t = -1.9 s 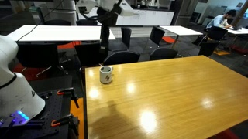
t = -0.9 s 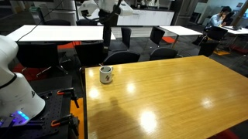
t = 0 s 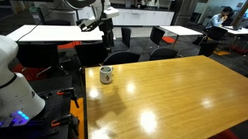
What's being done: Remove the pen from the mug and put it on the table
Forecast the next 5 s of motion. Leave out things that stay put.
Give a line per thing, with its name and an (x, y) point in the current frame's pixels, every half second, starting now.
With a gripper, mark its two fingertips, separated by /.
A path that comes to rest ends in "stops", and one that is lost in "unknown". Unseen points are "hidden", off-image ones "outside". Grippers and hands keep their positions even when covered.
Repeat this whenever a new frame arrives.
gripper: (111, 53)/(113, 47) (114, 53)/(117, 49) (114, 53)/(117, 49) (111, 54)/(116, 49) (102, 55)/(108, 50) (97, 57)/(103, 52) (97, 60)/(102, 57) (100, 64)/(104, 59) (102, 66)/(106, 62) (104, 68)/(107, 64) (106, 70)/(108, 67)

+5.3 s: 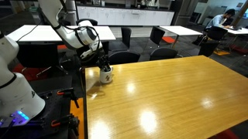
green pen: (105, 73) (106, 73) (106, 73) (106, 73) (105, 72) (107, 67) (111, 64) (115, 70) (117, 78) (118, 83) (119, 86)
gripper: (106, 71)/(109, 68) (107, 72)/(110, 70) (108, 73)/(110, 71) (109, 71)/(110, 71) (109, 68)/(109, 68) (111, 63)/(111, 62) (114, 61)/(115, 60) (117, 68)/(118, 67) (117, 81)/(119, 80) (119, 89)/(121, 88) (120, 92)/(122, 91)

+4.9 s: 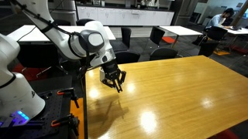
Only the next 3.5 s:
green pen: (119, 85) (120, 88) (119, 94) (118, 101) (117, 107) stops
gripper: (119, 91)/(121, 90) (121, 93)/(123, 92) (121, 93)/(126, 90) (117, 89)/(129, 82) (117, 76)/(127, 68) (114, 66)/(122, 57) (107, 58)/(113, 49) (99, 57)/(103, 49)

